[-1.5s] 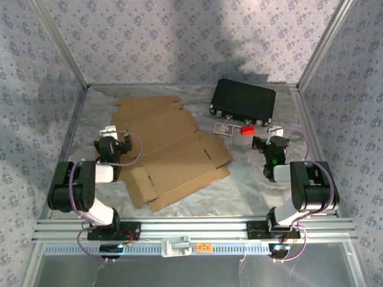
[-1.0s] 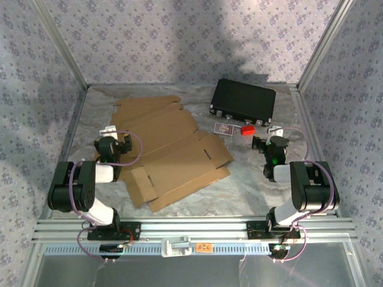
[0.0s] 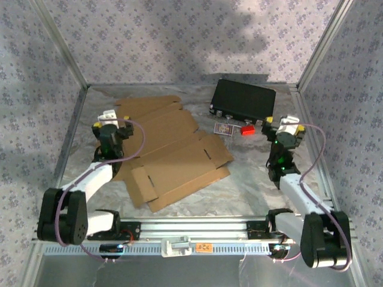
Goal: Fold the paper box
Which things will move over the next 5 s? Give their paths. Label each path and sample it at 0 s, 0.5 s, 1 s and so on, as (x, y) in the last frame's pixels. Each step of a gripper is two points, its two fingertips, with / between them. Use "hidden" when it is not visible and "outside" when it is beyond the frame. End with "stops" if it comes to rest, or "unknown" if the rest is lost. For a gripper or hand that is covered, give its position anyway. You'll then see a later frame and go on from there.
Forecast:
brown cardboard box blank: (168, 155) (168, 155) (168, 155) (168, 155) (168, 155) (167, 154) (168, 143) (170, 119) (170, 110) (171, 108) (174, 107)
robot's left gripper: (102, 123)/(124, 118) (113, 89)/(125, 74) (152, 150)/(155, 148) (145, 153)/(147, 152) (146, 155)/(148, 154) (147, 156)/(148, 155) (144, 140)/(153, 137) (148, 137)/(161, 140) (143, 148)/(156, 155) (151, 143)/(156, 146) (155, 131)/(155, 131)
robot's right gripper: (273, 119)/(296, 125) (322, 46)/(341, 67) (227, 144)/(239, 155) (221, 154)/(229, 165) (221, 152)/(226, 161) (220, 152)/(224, 159) (218, 144)/(219, 144) (214, 111)/(214, 112) (217, 102)/(217, 102) (220, 103)/(220, 103) (227, 88)/(230, 102)

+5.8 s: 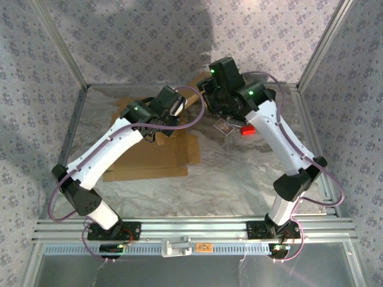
brown cardboard box blank: (178, 104) (180, 104) (182, 104) (184, 103) (190, 96) (215, 83) (228, 113) (234, 136) (234, 132) (233, 130) (232, 128)
robot's left gripper: (167, 119)/(167, 119) (169, 119)/(170, 119) (169, 119)/(169, 119) (169, 120)/(169, 120) (153, 94)/(172, 100) (127, 93)/(139, 86) (171, 118)/(179, 113) (154, 116)/(159, 112) (172, 127)/(173, 125) (186, 124)/(187, 122) (194, 120)/(195, 117)
robot's right gripper: (200, 88)/(206, 101) (197, 96)/(199, 101) (196, 96)/(199, 102) (199, 99)/(200, 100) (201, 86)/(201, 86) (217, 57)/(217, 57) (240, 81)/(240, 81) (239, 96)/(239, 96) (249, 96)/(249, 97) (253, 93)/(253, 94) (253, 91)/(253, 91)

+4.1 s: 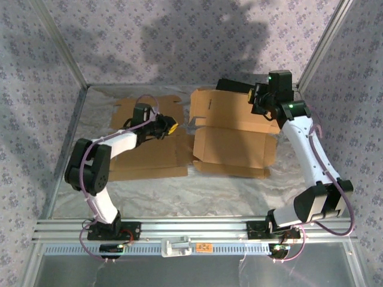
brown cardboard box blank: (234, 132) (233, 130) (231, 128) (230, 129) (229, 134) (226, 146) (238, 143) (235, 151) (228, 156) (230, 158) (232, 160)
flat brown cardboard sheet: (147, 141) (147, 141) (147, 141) (147, 141) (147, 141) (147, 141) (146, 141) (141, 139) (135, 138) stops
robot's left gripper: (176, 126)/(177, 124) (188, 122)/(189, 120) (195, 121)/(196, 117) (198, 123)/(200, 118) (193, 132)/(198, 127) (173, 146)/(180, 140) (167, 156)/(172, 152) (144, 160)/(149, 156) (147, 149)/(154, 145) (151, 137)/(156, 134) (164, 143)/(170, 143)
robot's right gripper: (251, 95)/(251, 95) (253, 93)/(253, 93) (253, 90)/(253, 90) (252, 92)/(252, 92) (249, 96)/(249, 96) (243, 104)/(243, 104) (244, 104)/(244, 105) (234, 120)/(234, 120) (230, 119)/(230, 120) (228, 124)/(228, 124) (229, 125)/(229, 125)

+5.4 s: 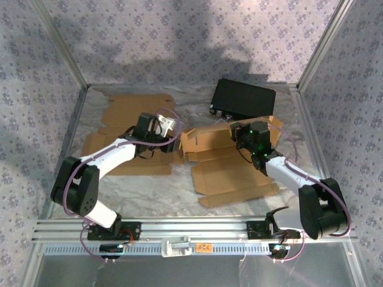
robot's left gripper: (174, 141)/(180, 144) (182, 142)/(187, 146) (187, 146)/(192, 150) (192, 147)/(197, 151) (195, 146)/(201, 150) (196, 147)/(201, 151) (197, 148)/(201, 151) (197, 146)/(202, 148) (199, 144)/(201, 145) stops

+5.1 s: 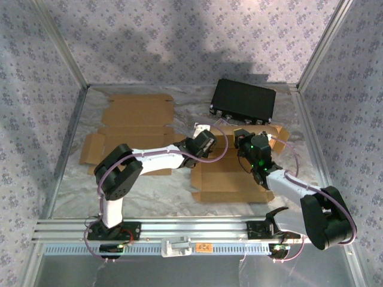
brown cardboard box blank: (233, 163) (229, 159) (214, 144) (210, 145) (212, 143) (213, 130) (214, 130) (214, 130) (210, 122) (213, 115) (213, 113)
robot's left gripper: (200, 142)/(201, 142) (194, 137)/(195, 137) (179, 119)/(180, 119) (173, 121)/(173, 121) (172, 120)/(173, 120) (169, 111)/(170, 110) (170, 111)/(171, 111) (171, 111)/(171, 111) (166, 104)/(167, 104) (178, 100)/(179, 100) (180, 100)/(180, 100)
robot's right gripper: (235, 131)/(235, 131) (238, 124)/(238, 136) (262, 95)/(264, 109) (251, 95)/(255, 106) (240, 98)/(244, 110) (248, 108)/(254, 118) (249, 114)/(255, 120) (234, 109)/(240, 114) (241, 76)/(250, 81) (270, 61)/(274, 67) (255, 61)/(258, 65)

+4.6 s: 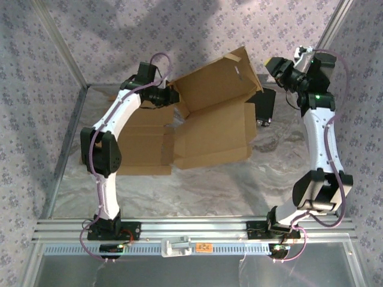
brown cardboard box blank: (213, 113) (214, 114) (214, 114) (216, 116) (220, 118) (226, 122) (228, 124) (221, 131) (212, 154) (208, 162) (207, 165)
robot's left gripper: (179, 101)/(180, 101) (180, 100)/(180, 100) (179, 101)/(179, 101) (179, 102)/(179, 102) (182, 106)/(182, 106) (184, 109)/(185, 109) (183, 111)/(184, 110) (181, 116)/(182, 116) (183, 137)/(184, 137) (185, 144)/(186, 144) (186, 146)/(186, 146)
robot's right gripper: (266, 62)/(269, 67) (254, 63)/(258, 67) (243, 68)/(248, 71) (237, 74)/(244, 75) (237, 79)/(248, 78) (251, 82)/(252, 82) (254, 84)/(254, 84) (251, 98)/(251, 98) (250, 136)/(250, 136) (249, 157)/(249, 157) (249, 162)/(249, 162)

